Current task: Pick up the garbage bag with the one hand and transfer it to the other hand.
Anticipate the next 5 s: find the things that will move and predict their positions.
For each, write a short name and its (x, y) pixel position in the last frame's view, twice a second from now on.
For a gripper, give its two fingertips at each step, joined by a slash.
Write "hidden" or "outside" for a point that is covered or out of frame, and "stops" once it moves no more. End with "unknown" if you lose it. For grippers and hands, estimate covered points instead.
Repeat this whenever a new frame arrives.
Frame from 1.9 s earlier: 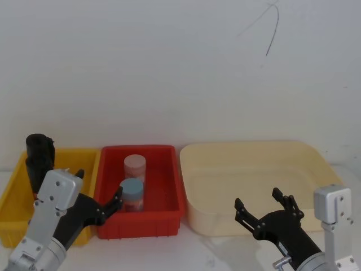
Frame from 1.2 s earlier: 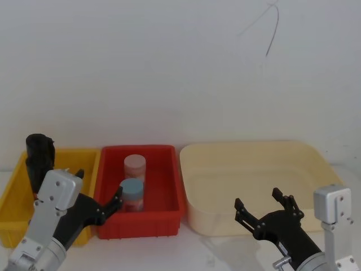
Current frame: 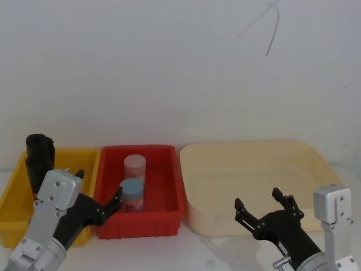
robot's left gripper: (86, 170)/(122, 189) (87, 168)/(123, 187) (89, 150)/(125, 168) (56, 164)/(95, 179) (24, 173)/(64, 188) (25, 155)/(62, 172) (27, 143)/(62, 159) (22, 147)/(56, 159) (30, 150)/(61, 161) (37, 151)/(66, 161) (39, 151)/(68, 161)
robot's right gripper: (237, 199)/(273, 188) (236, 199)/(272, 188) (217, 192)/(252, 179) (182, 169)/(219, 153) (134, 156)/(173, 138) (107, 160)/(145, 141) (99, 162)/(137, 145) (102, 166)/(139, 150) (109, 164)/(145, 149) (113, 166)/(148, 151) (109, 177)/(143, 161)

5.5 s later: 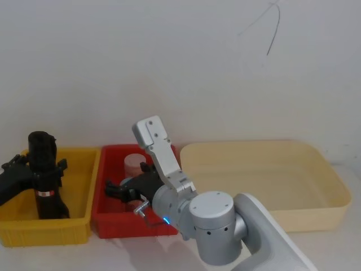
black garbage bag roll: (48, 189) (48, 189) (48, 189) (48, 189) (48, 188) (47, 188) (45, 188) (43, 188) (50, 156) (80, 106) (120, 84)
small jar with blue lid: (132, 196) (132, 196) (133, 195) (134, 195) (135, 194) (136, 193) (136, 193) (135, 193) (139, 169) (169, 128) (215, 111)
robot's left gripper: (39, 151)/(68, 161) (39, 151)/(68, 161) (39, 151)/(68, 161) (39, 151)/(68, 161) (40, 151)/(67, 160) (46, 153)/(62, 158) (47, 154)/(60, 158) (48, 153)/(59, 157) (55, 122)/(66, 127) (84, 67)/(95, 72) (128, 47)/(137, 52)
robot's right gripper: (107, 181)/(140, 164) (111, 183)/(142, 165) (118, 191)/(147, 172) (120, 195)/(149, 177) (124, 192)/(144, 180) (124, 193)/(144, 180) (124, 193)/(144, 180) (124, 193)/(144, 180) (128, 166)/(149, 154) (156, 119)/(179, 109) (202, 103)/(226, 94)

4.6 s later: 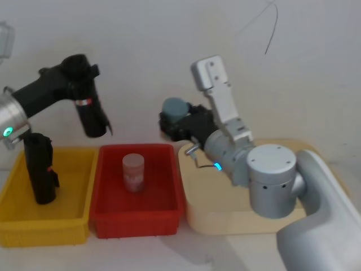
black garbage bag roll: (86, 96) (128, 81) (143, 78) (145, 77) stops
small jar with blue lid: (175, 119) (225, 109) (271, 134) (271, 167) (269, 189) (274, 189) (274, 189) hidden hidden (274, 189) hidden
robot's left gripper: (92, 59)/(102, 64) (136, 46)/(144, 51) (152, 43)/(159, 48) (155, 41)/(163, 47) stops
robot's right gripper: (164, 113)/(187, 104) (213, 103)/(238, 95) (262, 130)/(286, 122) (265, 154)/(289, 145) (259, 163)/(292, 149) (244, 153)/(277, 138) (212, 145)/(244, 127) (163, 130)/(194, 108) (148, 115)/(180, 94) (137, 109)/(169, 88) (128, 102)/(160, 82)

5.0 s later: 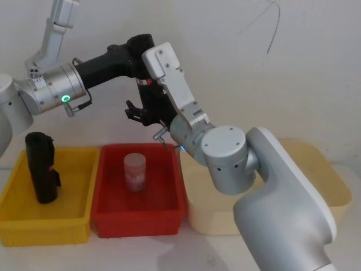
black garbage bag roll: (148, 77) (146, 77) (144, 77) (143, 77) (171, 73) (198, 69) (231, 78) (256, 125) (267, 170) (272, 175) (272, 176)
robot's left gripper: (156, 41)/(164, 47) (156, 41)/(164, 47) (156, 41)/(164, 47) (156, 41)/(164, 47) (153, 38)/(169, 50) stops
robot's right gripper: (128, 102)/(160, 82) (124, 99)/(153, 82) (127, 95)/(145, 85) (127, 95)/(144, 85) (131, 93)/(148, 83) (167, 79)/(185, 70) (218, 94)/(236, 87) (240, 116)/(262, 109) (242, 123)/(275, 113) (244, 125)/(277, 114) (244, 125)/(278, 115)

